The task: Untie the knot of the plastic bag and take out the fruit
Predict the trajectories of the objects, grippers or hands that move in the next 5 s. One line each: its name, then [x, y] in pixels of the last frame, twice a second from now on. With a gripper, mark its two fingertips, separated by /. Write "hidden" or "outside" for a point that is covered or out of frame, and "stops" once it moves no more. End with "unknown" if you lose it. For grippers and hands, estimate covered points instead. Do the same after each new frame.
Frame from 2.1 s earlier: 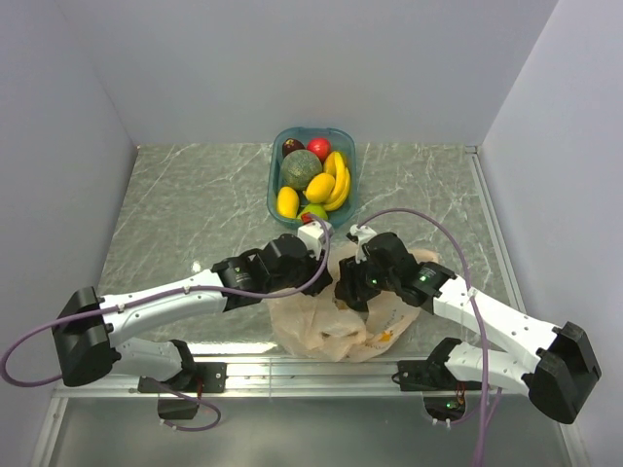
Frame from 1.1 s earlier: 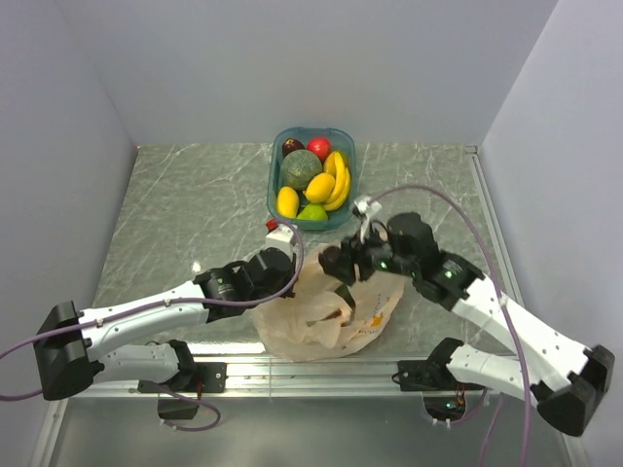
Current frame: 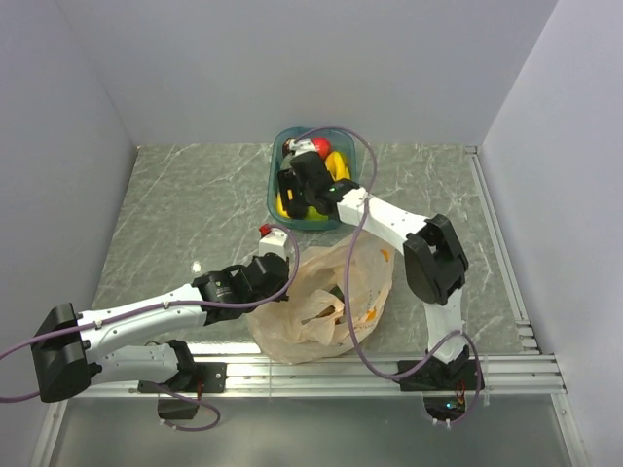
translucent orange plastic bag: [323, 302] [321, 304] [320, 305] [320, 305] [319, 305] [318, 304] [317, 301] [314, 288] [323, 293] [324, 294] [327, 292]
dark green avocado: [336, 298] [336, 298] [336, 298] hidden hidden hidden [339, 277] [339, 259] [347, 184] [330, 194] [335, 208]
robot's right gripper: [285, 199]/[310, 192] [320, 211]/[343, 208] [325, 277]/[345, 279] [324, 289]/[343, 293] [326, 299]/[350, 302] [326, 287]/[348, 293] [328, 285]/[347, 287] [332, 276]/[348, 270] [339, 189]/[358, 189] [328, 164]/[328, 164] [330, 182]/[353, 178]

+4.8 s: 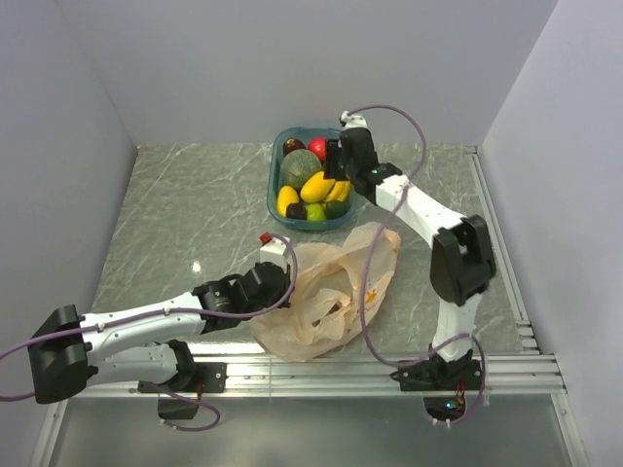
translucent orange plastic bag: [325, 294] [332, 288] [333, 284] [341, 284] [337, 286] [332, 291] [327, 297] [325, 295] [321, 292] stops
dark red plum: [334, 308] [328, 301] hidden hidden hidden hidden hidden hidden [341, 257] hidden hidden
robot's left gripper: [293, 286]/[293, 286] [299, 259]/[299, 259] [294, 234]/[326, 242] [296, 283]/[330, 284] [299, 297]/[301, 297] [290, 310]/[290, 310] [287, 317]/[287, 317] [285, 313]/[285, 313] [276, 287]/[280, 287] [217, 245]/[248, 241] [191, 240]/[226, 232]
robot's right gripper: [324, 168]/[341, 167] [345, 229]/[367, 221] [358, 262]/[377, 258] [338, 279]/[353, 275] [318, 299]/[332, 294] [320, 311]/[340, 303] [314, 317]/[335, 309] [319, 305]/[336, 298] [331, 278]/[349, 268] [320, 204]/[339, 200] [290, 178]/[308, 174]

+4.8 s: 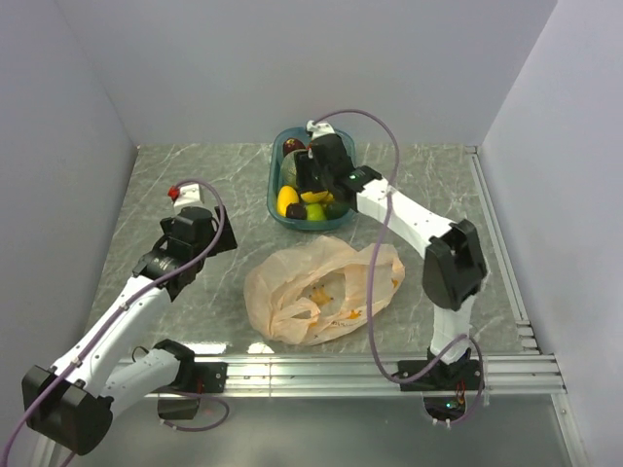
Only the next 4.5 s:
translucent orange plastic bag: [321, 290] [321, 290] [321, 290] [321, 290] [331, 286] [388, 263] [450, 244] [457, 244] stops
robot's left gripper: [194, 240]/[229, 233] [192, 241]/[227, 233] [191, 240]/[226, 232] [169, 234]/[204, 222] [163, 234]/[198, 220] [160, 234]/[195, 219] [153, 235]/[188, 220] [124, 247]/[155, 228] stops
robot's right gripper: [298, 183]/[316, 179] [285, 191]/[306, 185] [291, 198]/[318, 190] [382, 161]/[415, 168] [348, 270]/[373, 268] [451, 257]/[451, 257] [488, 230]/[505, 263] [487, 233]/[520, 250] [480, 240]/[512, 259] [483, 239]/[514, 259]

